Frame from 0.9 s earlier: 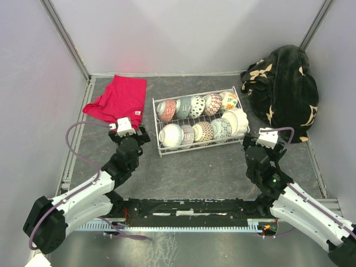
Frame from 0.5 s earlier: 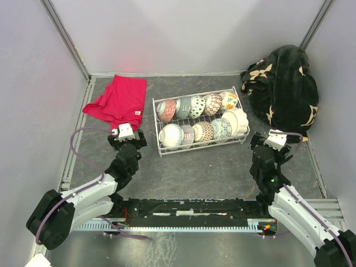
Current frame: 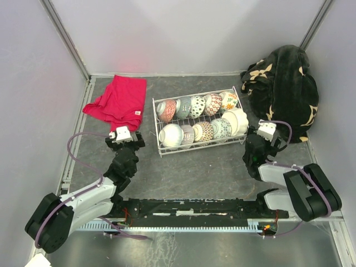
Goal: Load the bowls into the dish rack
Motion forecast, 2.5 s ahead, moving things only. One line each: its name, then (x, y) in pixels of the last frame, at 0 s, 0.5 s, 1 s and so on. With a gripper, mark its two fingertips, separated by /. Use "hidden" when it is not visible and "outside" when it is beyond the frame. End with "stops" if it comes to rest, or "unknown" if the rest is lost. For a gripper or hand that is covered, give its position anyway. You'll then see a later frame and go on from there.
robot's left gripper: (118, 134)/(136, 130) (115, 135)/(134, 131) (111, 137)/(128, 133) (109, 134)/(126, 129) (110, 133)/(128, 130) (113, 131)/(130, 130)
robot's right gripper: (259, 134)/(276, 141) (257, 128)/(275, 133) (253, 126)/(271, 130) stops

